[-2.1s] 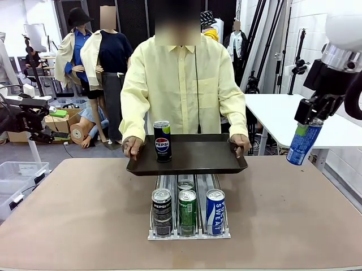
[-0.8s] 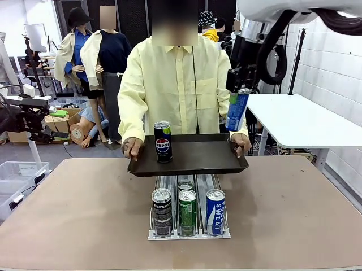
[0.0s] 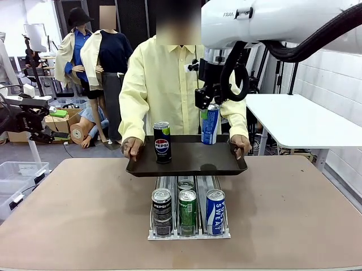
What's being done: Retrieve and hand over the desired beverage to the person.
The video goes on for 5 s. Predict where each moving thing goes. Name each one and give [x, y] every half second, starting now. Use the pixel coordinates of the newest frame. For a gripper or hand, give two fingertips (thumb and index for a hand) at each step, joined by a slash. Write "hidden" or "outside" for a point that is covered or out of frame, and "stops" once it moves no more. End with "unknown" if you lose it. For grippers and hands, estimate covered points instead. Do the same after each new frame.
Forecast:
blue Pocari Sweat can: [210, 124] [203, 133] [202, 138] [200, 142] [199, 146] [199, 146] [199, 147] [199, 146] [199, 145] [199, 141] [198, 135]
black Pepsi can: [162, 142] [163, 142] [163, 143] [162, 143] [161, 144] [162, 144] [163, 145] [163, 145] [163, 143] [163, 139] [163, 134]
dark brown serving tray: [187, 155] [188, 155] [187, 155] [186, 156] [185, 156] [186, 157] [187, 158] [187, 157] [187, 156] [187, 152] [186, 146]
hand on the left: [133, 155]/[135, 161] [134, 154]/[136, 160] [134, 155]/[136, 161] [132, 155]/[134, 161] [131, 156]/[134, 162] [132, 156]/[134, 162] [133, 157]/[135, 164] [133, 156]/[135, 163] [133, 156]/[136, 161] [134, 152]/[136, 157] [135, 146]/[136, 151]
hand on the right: [242, 147]/[238, 159] [243, 147]/[238, 159] [242, 147]/[237, 160] [241, 148]/[237, 160] [240, 148]/[236, 161] [241, 149]/[237, 161] [242, 150]/[237, 162] [242, 149]/[237, 161] [242, 148]/[237, 160] [241, 145]/[237, 156] [240, 139]/[236, 150]
robot's right gripper: [215, 114]/[204, 118] [208, 123]/[197, 126] [206, 127]/[196, 131] [204, 132]/[194, 136] [204, 135]/[194, 138] [204, 134]/[193, 137] [209, 126]/[192, 131] [211, 123]/[194, 129] [211, 124]/[194, 129] [211, 124]/[194, 129] [212, 121]/[195, 126]

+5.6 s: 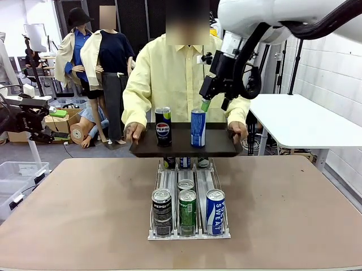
blue Pocari Sweat can: [198, 128] [202, 107] [216, 96] [235, 92] [251, 93] [268, 93] [282, 98] [289, 100] [291, 102] stops
black Pepsi can: [163, 127] [171, 106] [191, 96] [218, 93] [244, 94] [270, 95] [287, 100] [295, 104] [297, 105] stops
dark brown serving tray: [186, 139] [190, 119] [204, 107] [224, 103] [245, 103] [266, 102] [280, 107] [286, 109] stops
hand on the left: [136, 138]/[137, 144] [146, 117]/[147, 123] [171, 107]/[170, 113] [205, 105]/[202, 110] [239, 106]/[236, 111] [273, 107]/[270, 111] [291, 110]/[288, 115] [297, 113]/[295, 118] [298, 114]/[296, 119] [286, 118]/[283, 123] [266, 124]/[261, 130]
hand on the right: [238, 132]/[235, 143] [236, 113]/[236, 122] [242, 100]/[241, 107] [250, 94]/[248, 101] [256, 94]/[254, 99] [262, 93]/[260, 98] outside outside outside outside [249, 97]/[247, 101]
robot's right gripper: [224, 110]/[205, 110] [234, 123]/[216, 118] [247, 136]/[232, 127] [255, 147]/[243, 132] [262, 156]/[255, 139] [264, 153]/[262, 134] [275, 143]/[273, 124] stops

